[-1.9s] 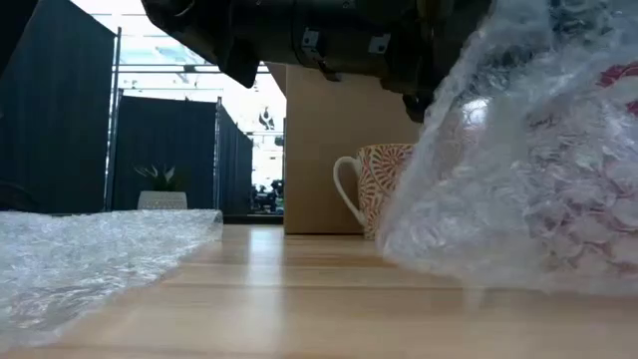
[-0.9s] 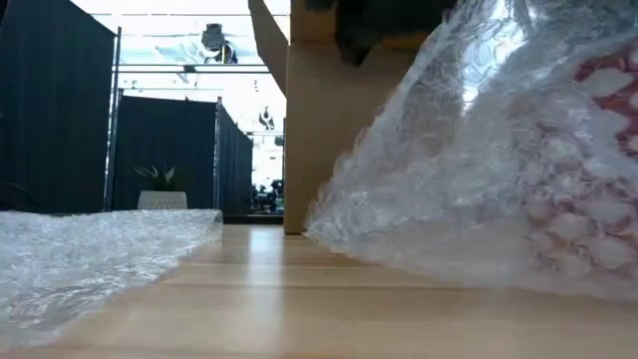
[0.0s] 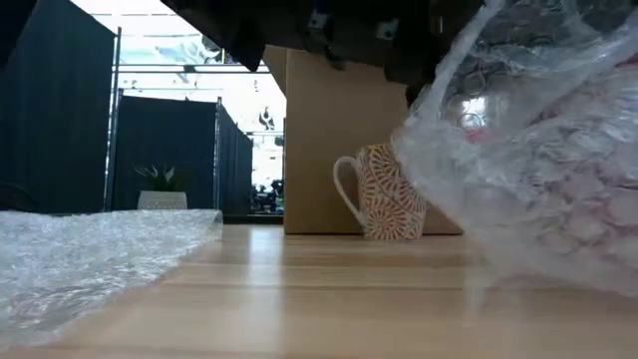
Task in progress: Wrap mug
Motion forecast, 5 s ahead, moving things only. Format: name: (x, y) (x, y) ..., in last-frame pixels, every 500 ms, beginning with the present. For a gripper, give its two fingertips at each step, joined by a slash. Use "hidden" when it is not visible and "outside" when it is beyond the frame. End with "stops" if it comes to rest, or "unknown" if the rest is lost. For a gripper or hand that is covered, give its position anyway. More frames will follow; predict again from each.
red lattice-patterned mug: (604, 165) (605, 163) (606, 162) (607, 162) (613, 162) (619, 162) stops
bubble wrap sheet: (538, 145) (533, 146) (528, 147) (526, 146) (537, 137) (547, 130) (549, 134) (551, 146) (557, 145) (580, 141) (560, 138)
left gripper: (618, 52)/(604, 62) (616, 50)/(602, 60) (614, 48)/(600, 59) (610, 43)/(593, 57) (595, 27)/(565, 50) (589, 26)/(550, 55) (612, 75)/(581, 96) (608, 94)/(592, 106) stops

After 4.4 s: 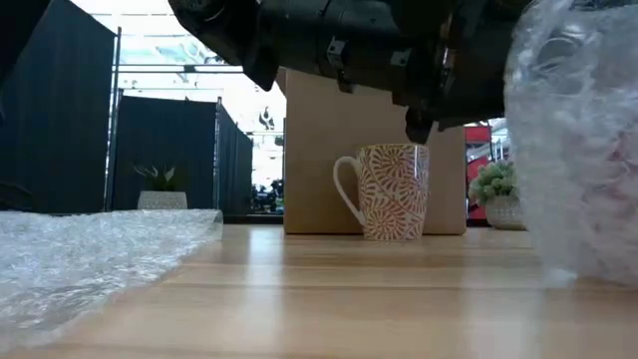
red lattice-patterned mug: (620, 166) (620, 166) (620, 166) (620, 166) (619, 166) (618, 167) (618, 168) (616, 168) (599, 167) (586, 166) (585, 166)
bubble wrap sheet: (586, 142) (553, 138) (586, 142) (585, 142) (591, 145) (595, 150) (594, 152) (591, 154) (574, 154) (559, 153) (556, 154)
left gripper: (610, 94)/(594, 106) (608, 94)/(592, 106) (610, 94)/(594, 106) (530, 103)/(513, 133) (570, 57)/(541, 93) (621, 42)/(595, 64) (619, 58)/(601, 70) (618, 61)/(600, 73) (616, 65)/(598, 77) stops

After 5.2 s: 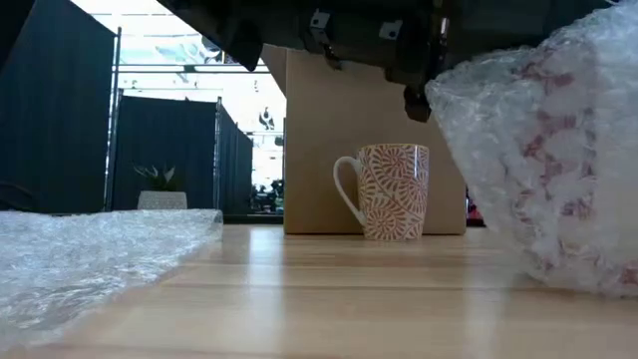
red lattice-patterned mug: (585, 166) (591, 166) (597, 166) stops
bubble wrap sheet: (556, 154) (569, 155) (577, 156) (579, 159) (580, 162) stops
left gripper: (618, 70)/(602, 80) (618, 48)/(587, 70) (546, 40)/(519, 76) (503, 47)/(477, 95) (627, 40)/(569, 97) (605, 24)/(561, 71) (582, 7)/(552, 45) (589, 33)/(563, 59) (604, 66)/(576, 84) stops

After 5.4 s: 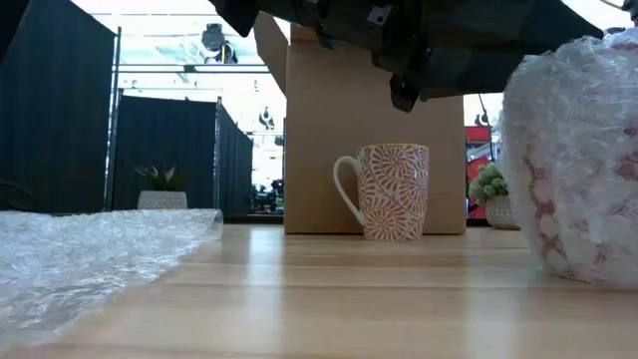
red lattice-patterned mug: (597, 168) (601, 168) (616, 176) (618, 177) (623, 180) (629, 182) (632, 183) (631, 183) (618, 183) (584, 183) (581, 174)
bubble wrap sheet: (584, 162) (586, 160) (583, 185) (584, 185) (590, 185) (596, 185) (599, 184) (599, 185) (589, 185) (559, 183) (558, 171)
left gripper: (604, 68)/(576, 86) (602, 70)/(574, 90) (578, 102)/(547, 130) (583, 92)/(553, 122) (604, 61)/(567, 99) (625, 30)/(582, 76) (631, 25)/(585, 72) (621, 54)/(574, 95) (622, 67)/(563, 108) (580, 65)/(523, 102) (569, 88)/(511, 101)

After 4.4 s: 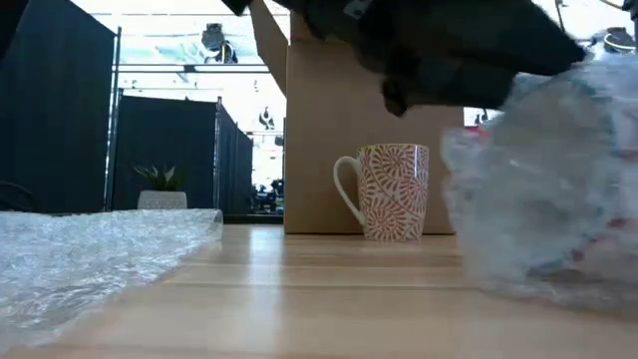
red lattice-patterned mug: (584, 183) (583, 182) (574, 146) (586, 151) (598, 156) (600, 158) (601, 159) (602, 160) (603, 160) stops
bubble wrap sheet: (558, 183) (560, 179) (551, 136) (563, 141) (574, 146) (576, 148) (578, 151) (582, 153) (584, 152) stops
left gripper: (584, 58)/(528, 100) (564, 96)/(502, 110) (588, 55)/(543, 65) (596, 39)/(555, 40) (604, 23)/(566, 15) (391, 22)/(385, 54) (521, 35)/(492, 58) (618, 48)/(575, 63) (618, 52)/(578, 66) stops

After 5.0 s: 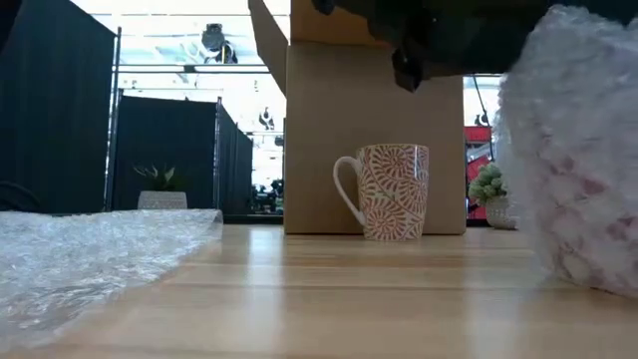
red lattice-patterned mug: (607, 161) (607, 161) (607, 161) (606, 148) (543, 2) hidden hidden hidden hidden hidden hidden
bubble wrap sheet: (588, 154) (588, 154) (588, 154) (586, 142) (556, 10) hidden hidden hidden hidden hidden hidden
right gripper: outside outside (573, 62)/(588, 72) (550, 46)/(573, 60) outside outside outside outside outside outside outside

